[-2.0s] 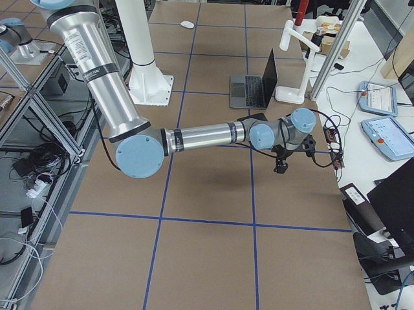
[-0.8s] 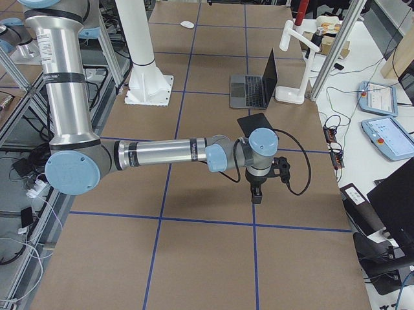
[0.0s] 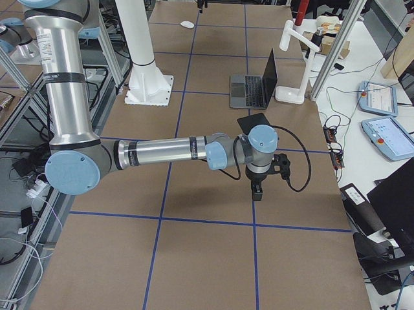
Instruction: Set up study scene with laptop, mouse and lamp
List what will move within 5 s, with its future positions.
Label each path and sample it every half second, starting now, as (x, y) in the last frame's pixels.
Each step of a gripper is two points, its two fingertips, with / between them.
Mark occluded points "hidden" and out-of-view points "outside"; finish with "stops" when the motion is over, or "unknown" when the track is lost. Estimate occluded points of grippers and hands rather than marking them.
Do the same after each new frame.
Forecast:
robot's left gripper: (206, 10)/(201, 15) (202, 14)/(196, 19) (198, 17)/(193, 21) (196, 19)/(191, 23) (194, 20)/(189, 25) (193, 22)/(187, 26) (193, 23)/(187, 27) stops

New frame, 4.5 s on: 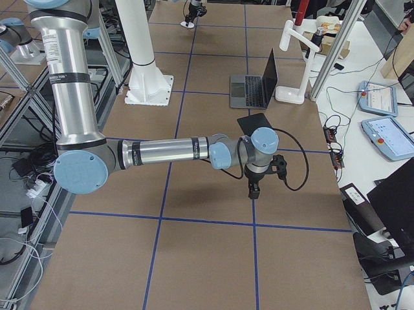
white computer mouse: (187, 25) (189, 26) (190, 27) (196, 33) (202, 40) (209, 47) (218, 66) (228, 86) (238, 105) (245, 109) (249, 112)
robot's left gripper: (191, 24)/(187, 28) (191, 26)/(187, 28) (193, 27)/(189, 30) (200, 34)/(195, 36) (205, 39)/(201, 41) (213, 47)/(210, 50) (219, 64)/(217, 68) (228, 86)/(227, 92) (240, 102)/(241, 108) (247, 107)/(248, 113) (253, 109)/(254, 114)
robot's right gripper: (249, 176)/(251, 196) (249, 175)/(251, 194) (249, 174)/(251, 194) (249, 174)/(252, 194) (251, 175)/(253, 194) (252, 175)/(254, 195) (252, 176)/(254, 195) (253, 175)/(255, 194) (255, 172)/(257, 191) stops

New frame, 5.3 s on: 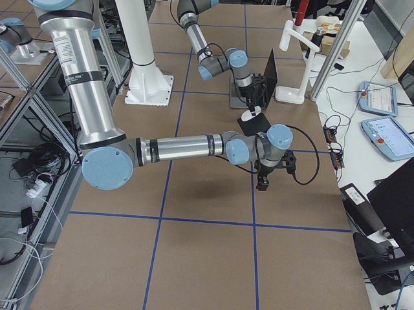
robot's left gripper: (253, 110)/(254, 116) (253, 111)/(254, 117) (253, 109)/(255, 117) (253, 106)/(255, 114) (254, 87)/(256, 94) (259, 61)/(258, 66) (258, 29)/(255, 33) (249, 11)/(246, 16) (246, 2)/(243, 8) (242, 2)/(240, 7) (238, 2)/(236, 7)
robot's right gripper: (257, 169)/(259, 188) (257, 169)/(259, 188) (257, 169)/(259, 187) (258, 167)/(260, 186) (259, 166)/(262, 185) (260, 166)/(262, 185) (262, 163)/(265, 182) (261, 163)/(263, 181) (250, 164)/(253, 183) (245, 164)/(247, 183) (243, 167)/(245, 187)

